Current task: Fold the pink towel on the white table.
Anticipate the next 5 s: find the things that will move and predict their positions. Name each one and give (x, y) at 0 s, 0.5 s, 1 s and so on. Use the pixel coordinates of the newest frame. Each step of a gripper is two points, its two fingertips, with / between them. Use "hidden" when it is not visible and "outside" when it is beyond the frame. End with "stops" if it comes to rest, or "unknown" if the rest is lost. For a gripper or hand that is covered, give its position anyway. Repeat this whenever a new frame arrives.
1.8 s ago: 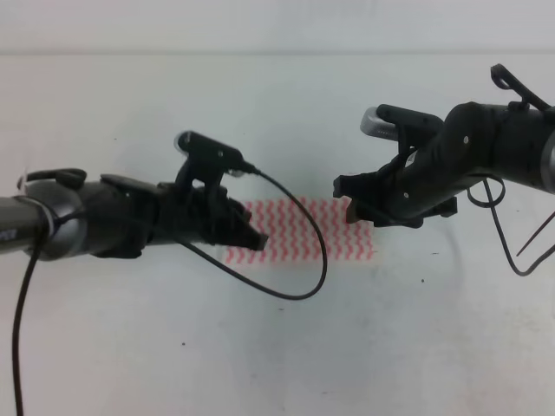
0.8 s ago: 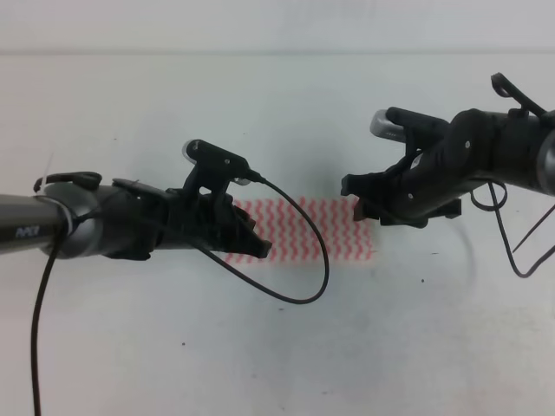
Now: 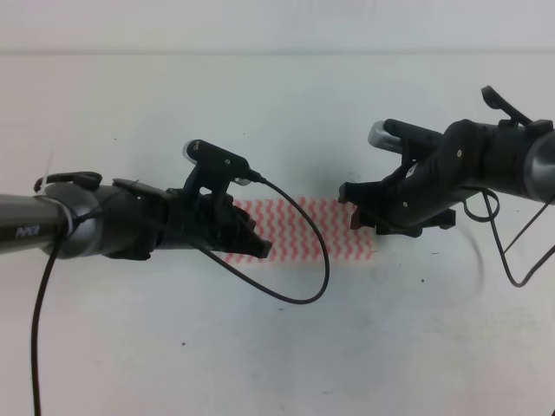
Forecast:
pink zigzag towel: (298, 231) (298, 231) (298, 231) (298, 231) (297, 228) (295, 226) (291, 226) (291, 226) (289, 227) (288, 228) (282, 230)
left gripper: (266, 251)/(253, 225) (267, 251)/(254, 225) (269, 252)/(257, 226) (271, 253)/(258, 227) (274, 255)/(264, 229) (277, 257)/(270, 231) (280, 254)/(274, 228) (268, 251)/(259, 226) (254, 248)/(245, 223) (256, 262)/(247, 240) (262, 264)/(257, 243)
right gripper: (354, 227)/(343, 199) (353, 229)/(343, 201) (351, 232)/(341, 203) (353, 234)/(342, 204) (349, 220)/(340, 194) (344, 206)/(339, 185) (330, 205)/(328, 182) (330, 205)/(328, 182) (329, 205)/(328, 182) (326, 205)/(325, 182) (314, 200)/(312, 178)

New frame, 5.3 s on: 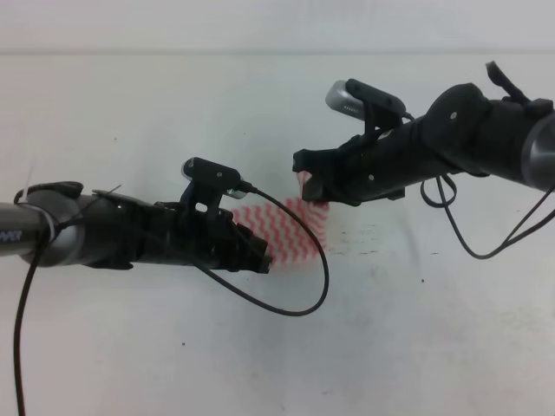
left gripper: (266, 265)/(263, 245) (267, 266)/(264, 246) (269, 266)/(265, 246) (268, 266)/(265, 245) (263, 258)/(257, 232) (261, 269)/(257, 244) (262, 271)/(257, 245) (263, 271)/(258, 245) (259, 258)/(254, 232) (244, 237)/(232, 206) (243, 236)/(231, 206)
right gripper: (306, 198)/(304, 176) (299, 202)/(297, 180) (291, 203)/(288, 182) (288, 211)/(285, 190) (287, 211)/(285, 190) (287, 212)/(285, 190) (283, 215)/(280, 194) (282, 220)/(278, 198) (272, 220)/(271, 193) (275, 226)/(271, 196) (277, 245)/(266, 214)

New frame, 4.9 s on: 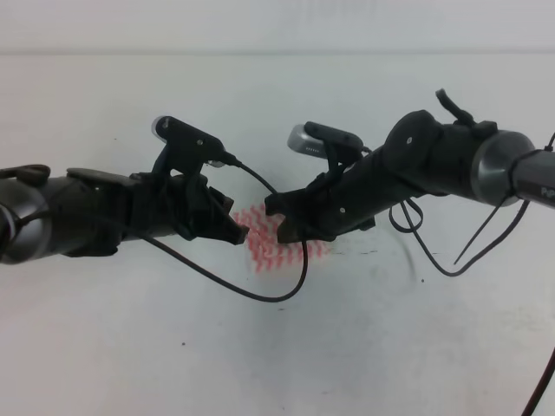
left gripper: (244, 237)/(232, 206) (243, 236)/(230, 205) (242, 234)/(228, 203) (256, 235)/(247, 206) (265, 251)/(261, 226) (274, 250)/(273, 227) (287, 239)/(292, 218) (291, 253)/(297, 235) (292, 237)/(299, 216) (298, 214)/(304, 191) (303, 220)/(306, 203)
right gripper: (281, 240)/(271, 210) (265, 258)/(255, 227) (263, 253)/(253, 223) (289, 236)/(282, 204) (309, 229)/(302, 195) (311, 229)/(304, 195) (317, 224)/(309, 190) (327, 216)/(320, 182) (327, 212)/(320, 179) (330, 206)/(322, 175) (343, 199)/(336, 166)

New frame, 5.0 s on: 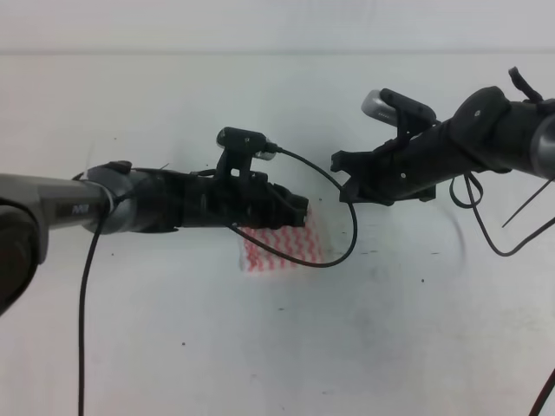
left gripper: (303, 220)/(306, 203) (310, 224)/(316, 209) (299, 137)/(303, 111) (183, 147)/(165, 96) outside outside outside outside outside outside outside
right gripper: (343, 199)/(336, 166) (343, 199)/(336, 166) (362, 160)/(354, 130) (444, 175)/(415, 153) (532, 258)/(500, 215) outside outside outside outside outside outside

